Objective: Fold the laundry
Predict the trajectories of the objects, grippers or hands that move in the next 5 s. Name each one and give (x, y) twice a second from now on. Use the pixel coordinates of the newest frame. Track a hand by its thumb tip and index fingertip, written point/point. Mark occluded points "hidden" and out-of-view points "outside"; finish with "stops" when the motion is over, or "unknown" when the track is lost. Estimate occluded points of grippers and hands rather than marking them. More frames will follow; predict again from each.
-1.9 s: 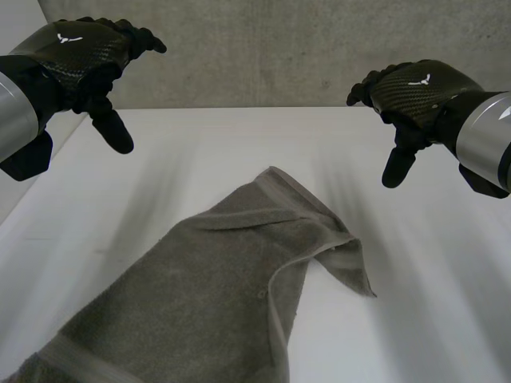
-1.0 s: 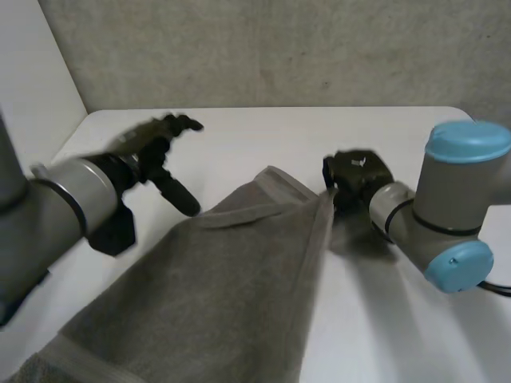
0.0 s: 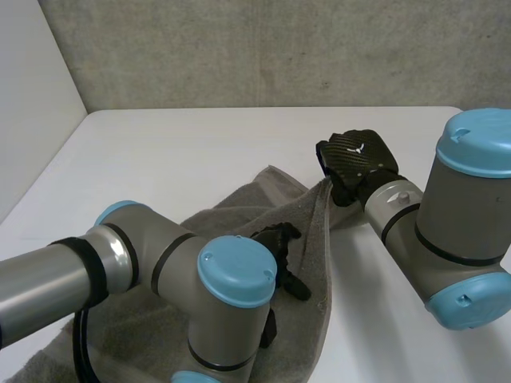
grey towel: (212, 295) (204, 290) (197, 285) (200, 281) (204, 279) (204, 279) (204, 278) (225, 251) (274, 201) (271, 239) (269, 250)
left robot hand: (307, 296)/(299, 235) (274, 236)/(278, 198) (233, 205)/(245, 185) (248, 252)/(259, 204) (266, 282)/(275, 218) (261, 274)/(270, 225) (257, 266)/(264, 231) (253, 221)/(260, 198) (186, 140)/(198, 131) (186, 173)/(198, 155) (259, 213)/(266, 147)
right robot hand: (338, 198)/(328, 177) (337, 202)/(326, 183) (337, 208)/(326, 190) (346, 196)/(337, 180) (354, 186)/(346, 170) (356, 187)/(348, 171) (359, 188)/(350, 171) (380, 174)/(373, 158) (430, 135)/(416, 116) (375, 170)/(365, 154) (368, 180)/(358, 164)

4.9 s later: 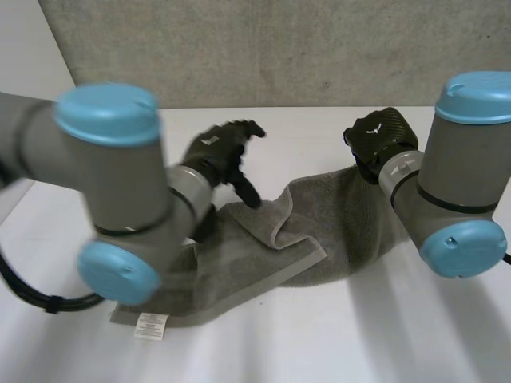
grey towel: (269, 250) (269, 250) (257, 247) (269, 128) (263, 161) (263, 189) (262, 193) stops
left robot hand: (255, 204)/(263, 135) (273, 247)/(275, 194) (232, 215)/(237, 195) (189, 61)/(200, 43) (196, 163)/(213, 143) (195, 235)/(218, 191) (184, 246)/(200, 201) (183, 266)/(192, 229) (130, 256)/(152, 211) (142, 249)/(160, 216) (149, 249)/(166, 224)
right robot hand: (366, 178)/(356, 163) (374, 188)/(363, 170) (363, 209)/(350, 194) (385, 65)/(376, 46) (369, 166)/(356, 146) (378, 227)/(365, 207) (390, 226)/(379, 204) (391, 227)/(379, 204) (389, 230)/(377, 208) stops

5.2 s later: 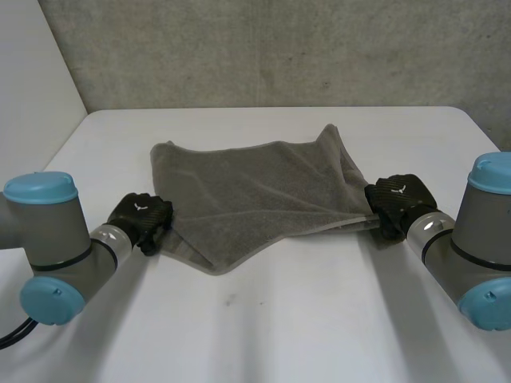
grey towel: (259, 195) (259, 195) (272, 189) (285, 182) (284, 143) (264, 126) (266, 177) (267, 177) (267, 180) (267, 182) (274, 193)
left robot hand: (152, 251)/(167, 227) (157, 242)/(170, 225) (118, 210)/(135, 186) (80, 178)/(100, 147) (106, 94)/(118, 69) (117, 123)/(125, 105) (116, 183)/(122, 165) (91, 175)/(97, 157) (88, 174)/(94, 156) (91, 177)/(97, 159) (97, 190)/(104, 172)
right robot hand: (386, 234)/(374, 212) (386, 235)/(374, 213) (436, 201)/(420, 177) (486, 166)/(465, 141) (444, 93)/(431, 68) (404, 139)/(387, 118) (386, 228)/(372, 204) (398, 239)/(389, 204) (394, 247)/(383, 212) (389, 238)/(381, 211) (411, 233)/(402, 210)

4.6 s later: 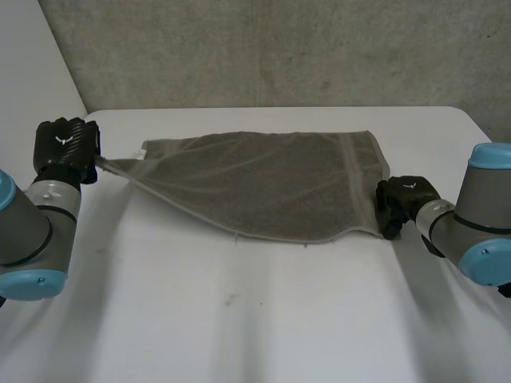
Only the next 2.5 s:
grey towel: (267, 182) (276, 196) (285, 210) (294, 224) (294, 216) (294, 207)
left robot hand: (92, 177)/(97, 160) (98, 194)/(106, 174) (104, 210)/(115, 189) (110, 227)/(124, 204) (131, 202)/(144, 161) (151, 178)/(164, 117)
right robot hand: (388, 235)/(381, 211) (416, 233)/(407, 210) (444, 231)/(432, 210) (473, 228)/(458, 209) (457, 189)/(449, 150) (441, 151)/(440, 92)

